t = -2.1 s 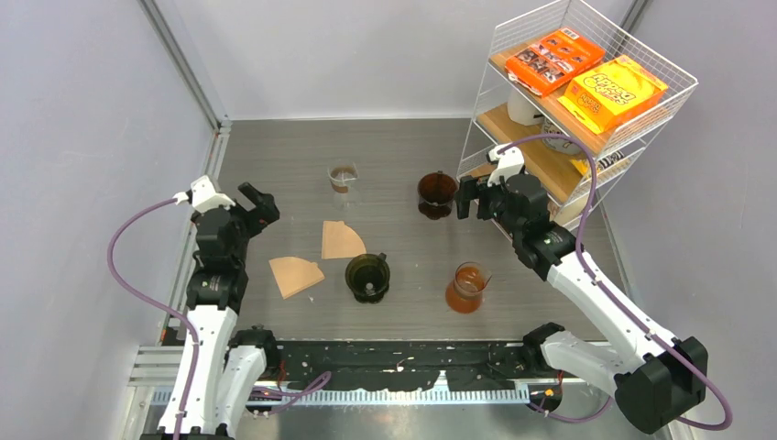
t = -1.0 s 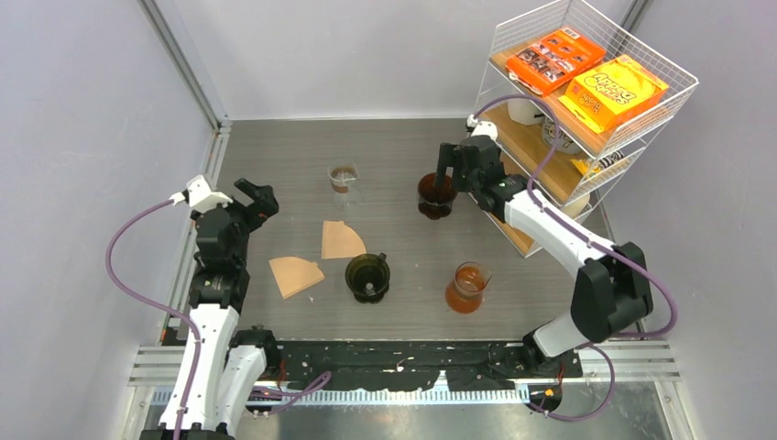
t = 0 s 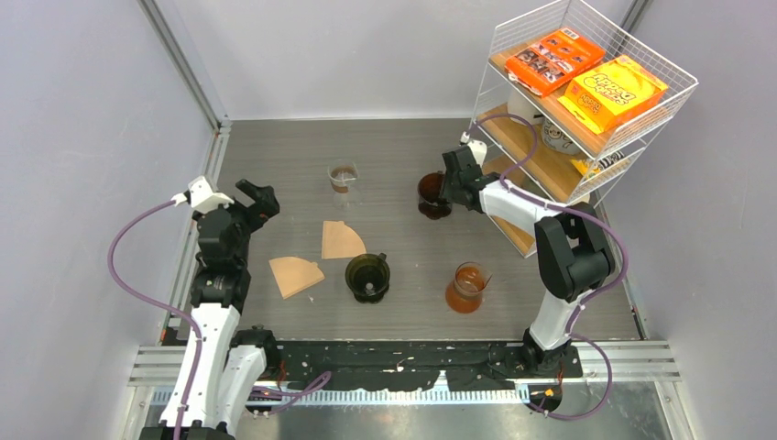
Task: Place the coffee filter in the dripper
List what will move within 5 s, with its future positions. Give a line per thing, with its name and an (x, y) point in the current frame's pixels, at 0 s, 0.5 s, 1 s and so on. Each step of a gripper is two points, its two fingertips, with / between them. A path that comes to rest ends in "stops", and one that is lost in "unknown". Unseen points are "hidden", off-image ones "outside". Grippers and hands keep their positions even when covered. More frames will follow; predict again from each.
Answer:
brown coffee dripper: (436, 194) (428, 192) (416, 206) (411, 234) (442, 254) (461, 259) (468, 260) stops
robot's right gripper: (447, 193)/(459, 195) (445, 189)/(447, 189) (433, 195)/(435, 195) (406, 233)/(408, 233) (456, 247)/(459, 247) (485, 250)/(488, 250) (488, 253)/(491, 254) (486, 256)/(495, 257) (491, 258)/(502, 260) (475, 245)/(512, 248) (451, 220)/(486, 217)

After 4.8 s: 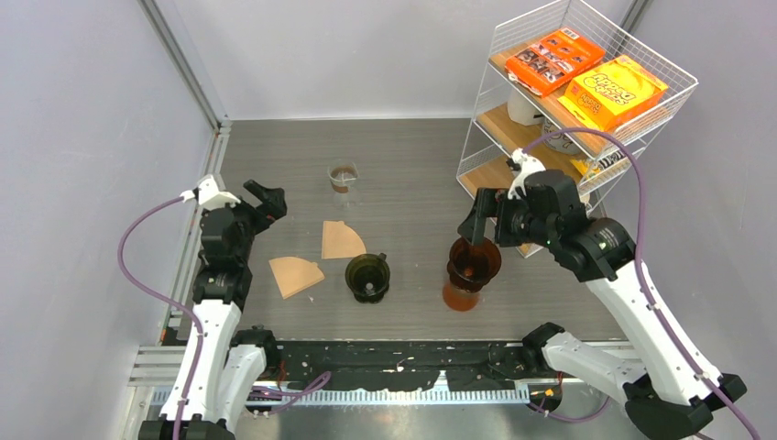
brown paper coffee filter: (341, 241) (341, 241) (341, 241) (341, 241) (341, 241) (342, 241) (343, 242) (340, 241) (330, 222) (354, 202) (396, 221)
robot's left gripper: (252, 205)/(280, 189) (253, 203)/(282, 187) (285, 216)/(311, 201) (316, 241)/(341, 232) (318, 247)/(343, 240) (322, 250)/(343, 244) (326, 250)/(342, 247) (332, 249)/(333, 249) (327, 227)/(328, 226) (351, 210)/(355, 210) (385, 228)/(386, 232)
robot's right gripper: (461, 229)/(495, 228) (408, 200)/(443, 191) (384, 177)/(415, 172) (383, 189)/(413, 185) (379, 202)/(410, 198) (378, 210)/(408, 206) (381, 211)/(411, 208) (382, 212)/(412, 209) (382, 208)/(412, 203) (416, 199)/(444, 193) (428, 232)/(447, 207)

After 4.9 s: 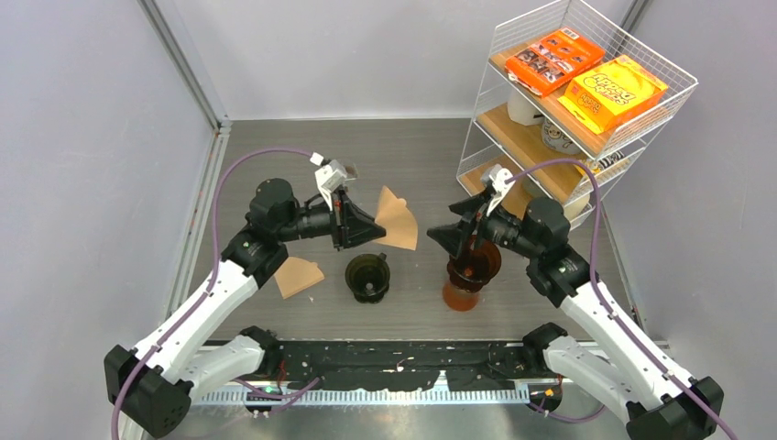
brown paper coffee filter: (396, 220) (401, 227) (409, 228) (407, 221) (406, 218) (405, 213) (406, 221) (405, 223) (404, 225) stops
robot's left gripper: (384, 227)/(386, 230) (390, 233)/(392, 237) (398, 233)/(399, 237) (390, 217)/(402, 244) (398, 218)/(402, 239) (397, 220)/(399, 228) (397, 220)/(397, 221) (395, 231)/(395, 231) stops
robot's right gripper: (429, 230)/(449, 207) (421, 231)/(431, 202) (408, 231)/(410, 218) (406, 214)/(406, 213) (408, 211)/(409, 210) (408, 198)/(408, 197) (408, 204)/(408, 204) (414, 217)/(429, 193) (429, 218)/(454, 196) (432, 214)/(460, 195) (430, 221)/(453, 197)

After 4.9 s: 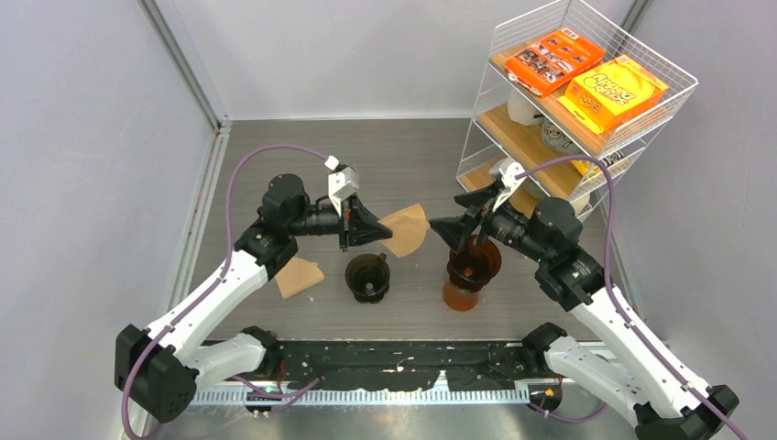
brown paper coffee filter: (404, 230) (404, 231) (404, 234) (406, 237) (408, 231) (416, 201) (423, 179) (422, 180) (421, 181) (417, 184) (410, 186)
robot's left gripper: (392, 232)/(392, 232) (392, 230)/(392, 231) (394, 233)/(394, 233) (396, 236)/(396, 237) (395, 231)/(396, 240) (362, 191)/(386, 215) (387, 181)/(415, 203) (392, 175)/(425, 194) (387, 170)/(422, 186) stops
robot's right gripper: (430, 221)/(454, 198) (422, 228)/(442, 203) (407, 229)/(421, 204) (405, 226)/(408, 213) (405, 221)/(405, 220) (420, 186)/(421, 185) (431, 167)/(432, 167) (426, 168)/(427, 168) (422, 171)/(423, 171) (420, 172)/(421, 172) (415, 174)/(416, 174)

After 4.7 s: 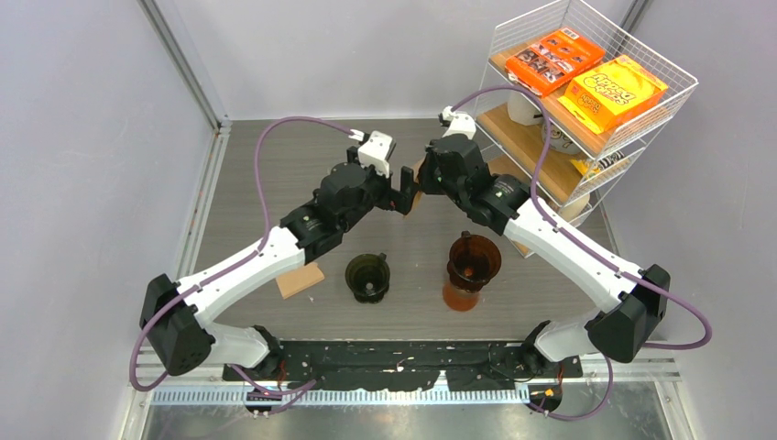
brown paper coffee filter: (415, 186) (407, 186) (398, 186) (397, 190) (404, 201) (407, 208) (408, 208) (407, 215) (440, 217) (475, 251) (472, 254)
robot's left gripper: (384, 170)/(419, 184) (385, 173)/(413, 183) (395, 172)/(398, 172) (389, 170)/(390, 170) (397, 182)/(398, 182) (402, 192)/(403, 192) (399, 191)/(400, 191) (394, 192)/(404, 201) (374, 183)/(397, 216) (369, 183)/(397, 205) (366, 181)/(395, 202)
robot's right gripper: (418, 173)/(419, 173) (413, 175)/(414, 175) (407, 177)/(408, 177) (409, 182)/(410, 182) (412, 190)/(414, 190) (412, 200)/(412, 199) (416, 202)/(416, 202) (417, 202)/(417, 201) (441, 199)/(442, 198) (478, 231)/(478, 231) (483, 251)/(484, 251)

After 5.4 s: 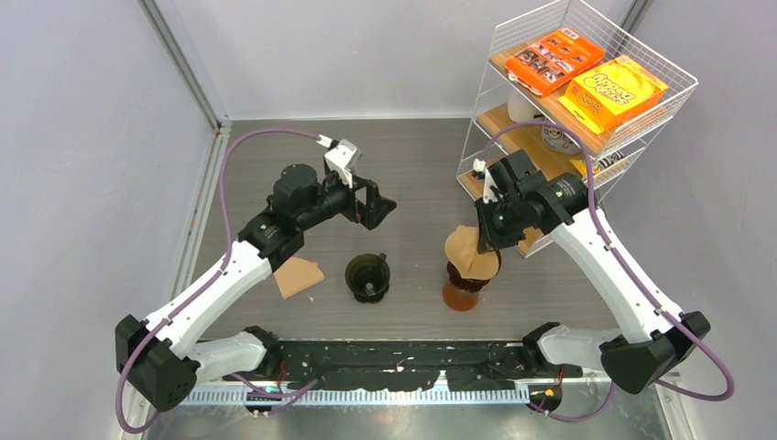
robot's right gripper: (480, 250)/(481, 250) (483, 253)/(485, 253) (480, 253)/(489, 251) (478, 245)/(496, 241) (481, 236)/(501, 230) (470, 238)/(481, 234) (474, 256)/(484, 254) (469, 260)/(478, 257) (467, 267)/(477, 264) stops

